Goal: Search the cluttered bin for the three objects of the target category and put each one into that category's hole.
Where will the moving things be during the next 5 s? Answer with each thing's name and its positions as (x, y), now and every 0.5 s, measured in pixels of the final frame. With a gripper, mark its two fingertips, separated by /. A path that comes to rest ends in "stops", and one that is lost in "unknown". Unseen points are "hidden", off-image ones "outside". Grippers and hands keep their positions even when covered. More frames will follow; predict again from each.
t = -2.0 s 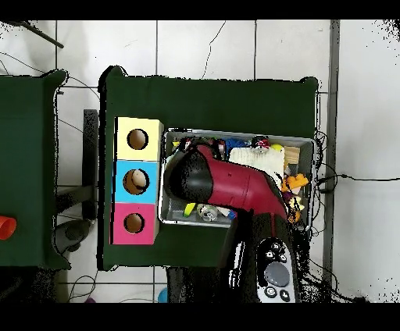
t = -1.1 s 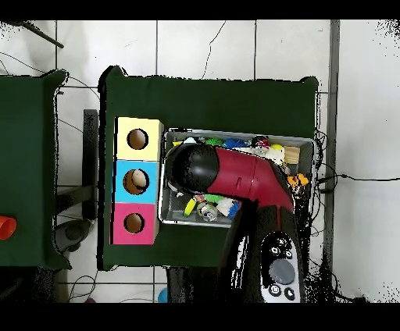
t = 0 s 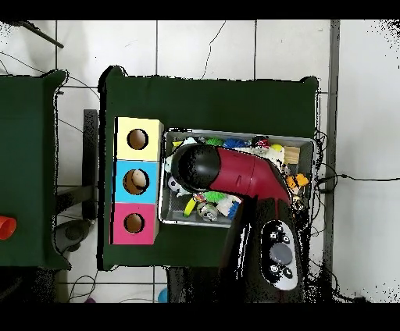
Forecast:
gripper: (198, 163)/(212, 163) (198, 160)/(211, 160) (197, 158)/(210, 159) (191, 160)/(203, 160) (190, 160)/(202, 160) (194, 159)/(206, 159) (195, 160)/(207, 160) (189, 162)/(200, 162) stops

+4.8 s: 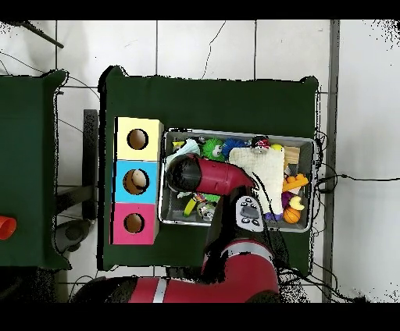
light blue cloth: (188, 162) (188, 162) (188, 162) (189, 161) (189, 160) (188, 158) (188, 154) (188, 150) (187, 148) (186, 146) (177, 143)
gripper: (190, 159)/(201, 159) (190, 159)/(201, 159) (190, 159)/(201, 159) (195, 159)/(195, 159) (195, 159)/(195, 159) (192, 158)/(192, 158) (190, 155)/(190, 155) (192, 146)/(192, 146) (192, 143)/(192, 143) (191, 146)/(191, 146) (181, 141)/(181, 141)

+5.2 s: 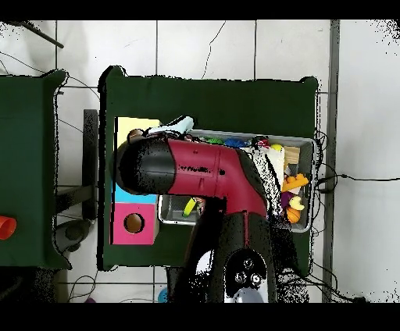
light blue cloth: (172, 142) (160, 140) (148, 139) (144, 139) (148, 139) (147, 139) (141, 136) (139, 135) stops
gripper: (175, 140)/(175, 140) (162, 137)/(162, 137) (149, 136)/(149, 136) (146, 141)/(146, 141) (152, 140)/(152, 140) (152, 143)/(152, 143) (141, 139)/(141, 139) (139, 134)/(139, 134) (141, 136)/(141, 136) (144, 136)/(144, 136) (147, 137)/(147, 137)

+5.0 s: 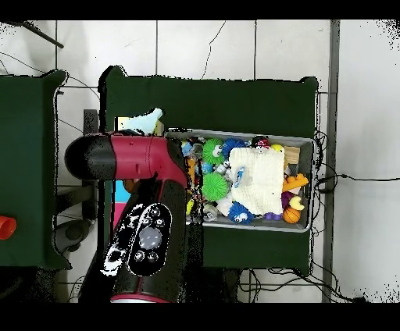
light blue cloth: (141, 132) (136, 127) (135, 124) (136, 124) (139, 124) (139, 124) (138, 124) (135, 124) (137, 126) (141, 129) (142, 133)
gripper: (147, 137)/(147, 137) (139, 127)/(139, 127) (138, 122)/(138, 122) (142, 124)/(142, 124) (148, 122)/(148, 122) (150, 123)/(150, 123) (146, 123)/(146, 123) (141, 124)/(141, 124) (142, 128)/(142, 128) (146, 133)/(146, 133) (144, 139)/(144, 139)

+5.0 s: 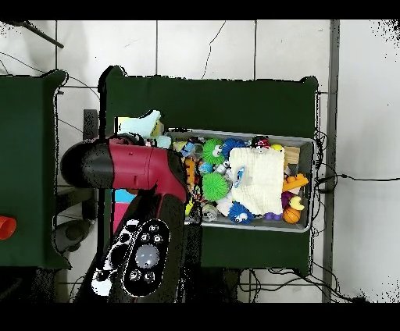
gripper: (144, 139)/(144, 139) (138, 142)/(138, 142) (136, 142)/(136, 142) (134, 142)/(134, 142) (136, 145)/(136, 145) (139, 143)/(139, 143) (137, 142)/(137, 142) stops

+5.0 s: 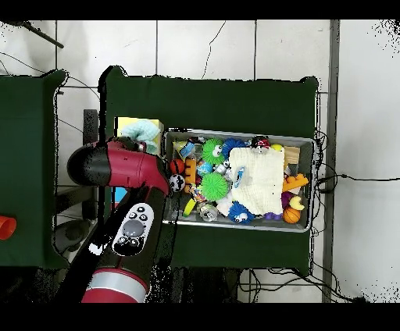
light blue cloth: (140, 137) (140, 137) (140, 137) (140, 137) (141, 136) (145, 133) (161, 146) (188, 144) (199, 141) (201, 141) (196, 140)
gripper: (138, 140)/(138, 140) (138, 140)/(138, 140) (138, 139)/(138, 139) (138, 139)/(138, 139) (139, 139)/(139, 139) (148, 141)/(148, 141) (163, 149)/(163, 149) (189, 141)/(189, 141) (205, 136)/(205, 136) (204, 137)/(204, 137) (189, 136)/(204, 139)

